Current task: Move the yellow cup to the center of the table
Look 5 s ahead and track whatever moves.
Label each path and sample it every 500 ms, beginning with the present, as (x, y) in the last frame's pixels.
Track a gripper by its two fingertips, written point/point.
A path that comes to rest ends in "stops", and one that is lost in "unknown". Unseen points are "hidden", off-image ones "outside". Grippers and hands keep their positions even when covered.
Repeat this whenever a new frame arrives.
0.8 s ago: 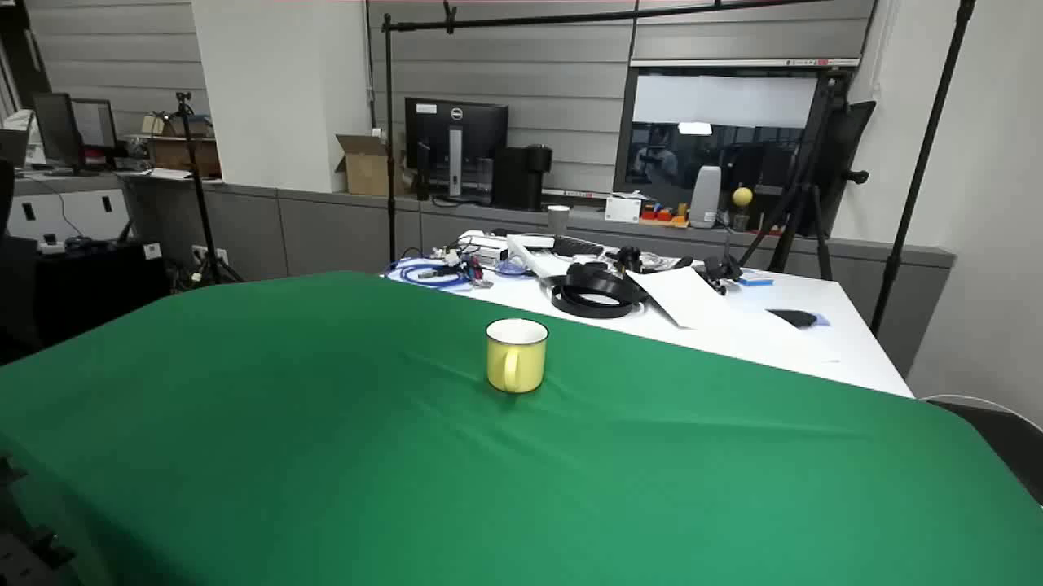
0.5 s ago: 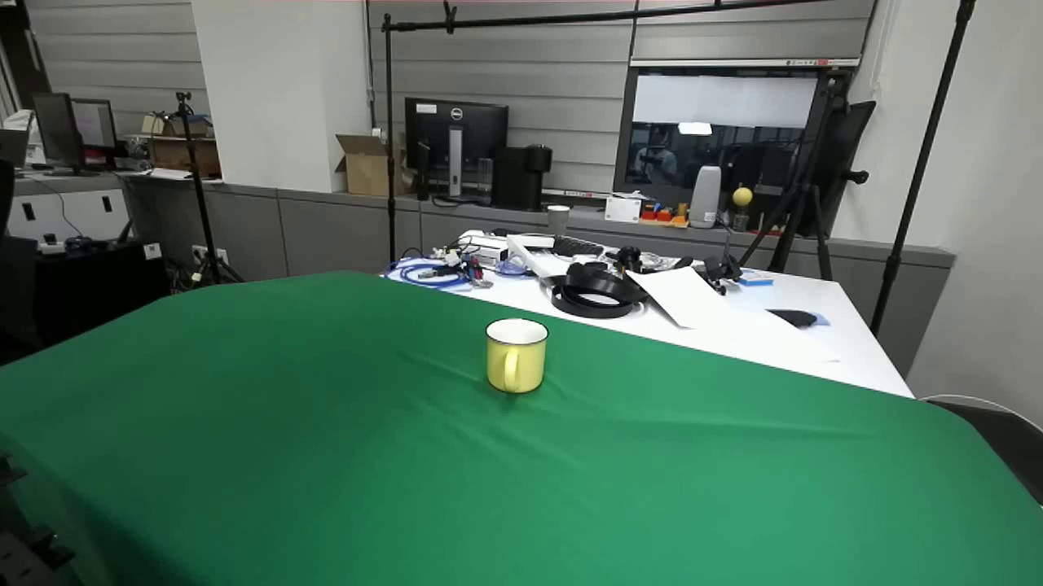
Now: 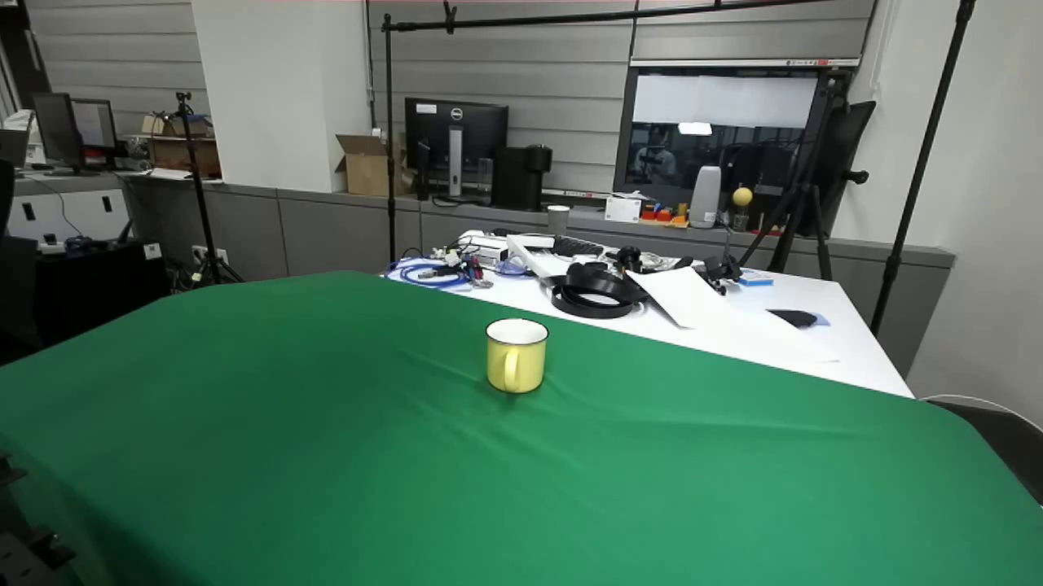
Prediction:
robot gripper: outside outside outside (442, 171)/(535, 160) (432, 221)/(510, 213) (447, 236)/(521, 227) (460, 276)/(527, 271) (471, 310)/(529, 308) (478, 320)/(517, 319) (486, 331)/(506, 329) (479, 340)/(488, 337)

